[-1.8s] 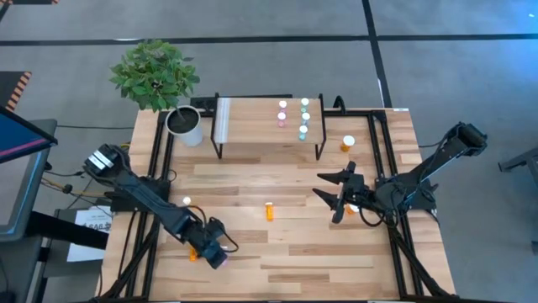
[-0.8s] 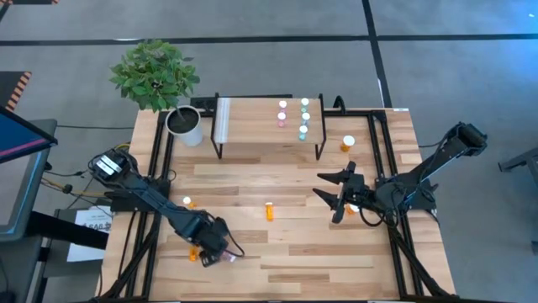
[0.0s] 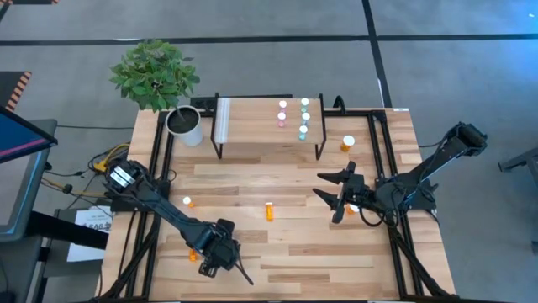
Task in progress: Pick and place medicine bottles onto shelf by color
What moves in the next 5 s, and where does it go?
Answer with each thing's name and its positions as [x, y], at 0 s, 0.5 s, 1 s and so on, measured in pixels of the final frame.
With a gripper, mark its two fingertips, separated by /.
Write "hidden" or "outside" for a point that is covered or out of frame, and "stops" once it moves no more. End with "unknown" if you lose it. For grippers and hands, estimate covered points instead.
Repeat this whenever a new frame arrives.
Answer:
pink medicine bottle with white cap: hidden hidden hidden hidden [260, 202] [263, 199] [263, 197] [263, 192] [267, 191] [268, 195] [270, 195]
robot's left gripper: [226, 245]/[221, 258] [226, 246]/[223, 252] [250, 236]/[249, 242] [265, 206]/[263, 212] [266, 201]/[264, 208] [266, 199]/[266, 205] [266, 199]/[266, 205] [267, 192]/[267, 198] [269, 190]/[269, 196] [272, 196]/[271, 203] [273, 197]/[272, 204]
robot's right gripper: [313, 188]/[318, 174] [313, 189]/[318, 174] [313, 189]/[318, 174] [306, 203]/[307, 186] [286, 201]/[286, 184] [267, 205]/[267, 189] [265, 203]/[265, 187] [264, 202]/[265, 186] [264, 200]/[265, 185] stops

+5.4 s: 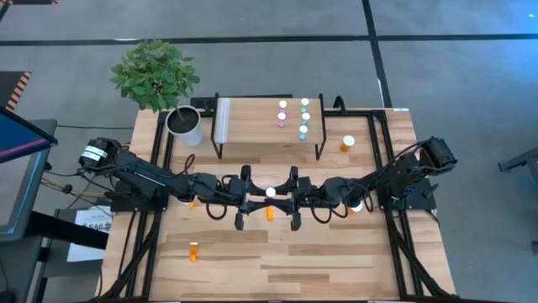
robot's left gripper: [273, 196]/[272, 203] [273, 196]/[272, 203] [273, 193]/[272, 204] [261, 181]/[261, 196] [266, 173]/[266, 191] [271, 178]/[269, 199] [272, 177]/[270, 196] [274, 176]/[272, 195] [277, 178]/[276, 198] [277, 184]/[275, 199] [277, 186]/[276, 196]

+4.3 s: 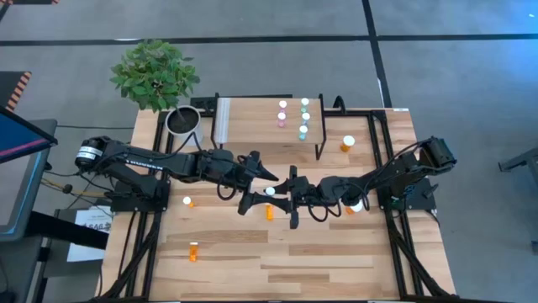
pink medicine bottle with white cap: [269, 194] [269, 193] [270, 192] [270, 191] [273, 164] [280, 141] [280, 131] stops
robot's left gripper: [278, 180]/[276, 199] [277, 185]/[276, 197] [277, 187]/[276, 195] [277, 188]/[276, 194] [279, 162]/[280, 169] [285, 134]/[287, 140] [282, 122]/[285, 128] [283, 124]/[286, 130] [283, 125]/[286, 132] stops
robot's right gripper: [263, 199]/[264, 190] [263, 199]/[264, 190] [263, 199]/[264, 190] [263, 203]/[264, 190] [277, 201]/[279, 186] [299, 194]/[304, 179] stops

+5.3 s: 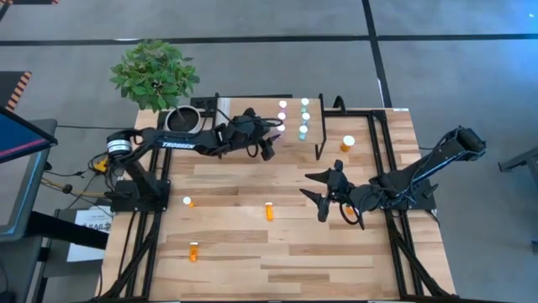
robot's left gripper: [274, 125]/[279, 134] [262, 131]/[267, 142] [243, 160]/[245, 172] [233, 172]/[234, 185] [232, 178]/[233, 191] stops
robot's right gripper: [300, 190]/[305, 176] [300, 190]/[306, 176] [311, 177]/[320, 167] [344, 159]/[357, 155] [344, 149]/[356, 144] [346, 147]/[357, 143] [342, 146]/[354, 142] [342, 143]/[353, 140] [340, 144]/[351, 141] [339, 141]/[347, 139] [336, 146]/[344, 142]

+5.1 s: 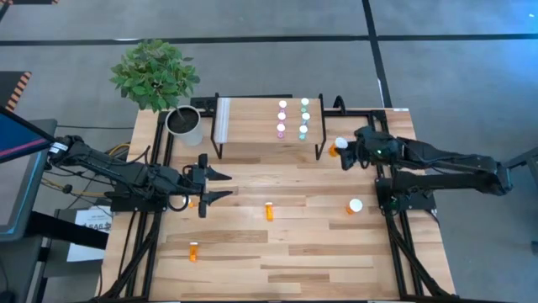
large orange medicine bottle with white cap: [338, 146] [318, 167] [294, 186] [281, 195] [278, 197] [274, 199] [273, 201] [274, 201] [274, 201] [272, 194] [268, 177]
robot's left gripper: [232, 179]/[232, 191] [243, 180]/[242, 195] [267, 180]/[266, 198] [277, 181]/[276, 199] [277, 183]/[275, 201] [275, 189]/[273, 206] [274, 192]/[271, 210] [275, 191]/[272, 208] [274, 194]/[272, 206] [274, 194]/[272, 206] [271, 188]/[270, 199]
robot's right gripper: [334, 148]/[341, 144] [317, 170]/[321, 163] [293, 192]/[296, 181] [279, 205]/[280, 193] [273, 208]/[275, 196] [273, 210]/[275, 197] [272, 209]/[274, 196] [273, 209]/[274, 196] [273, 209]/[274, 196] [273, 211]/[274, 198] [281, 213]/[282, 197]

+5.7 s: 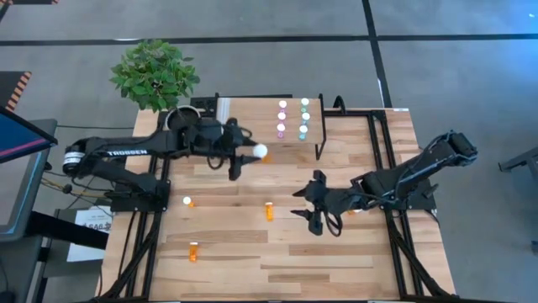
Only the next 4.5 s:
large orange medicine bottle with white cap: [262, 153] [262, 135] [262, 118] [261, 104] stops
robot's left gripper: [258, 146]/[259, 157] [251, 114]/[254, 124] [245, 98]/[248, 108] [257, 94]/[261, 103] [258, 100]/[262, 108] [254, 102]/[258, 110] [256, 99]/[261, 107] [256, 100]/[262, 109] [250, 98]/[257, 108] [250, 123]/[252, 138]
robot's right gripper: [291, 213]/[293, 196] [291, 214]/[294, 198] [295, 206]/[299, 190] [313, 197]/[314, 181] stops

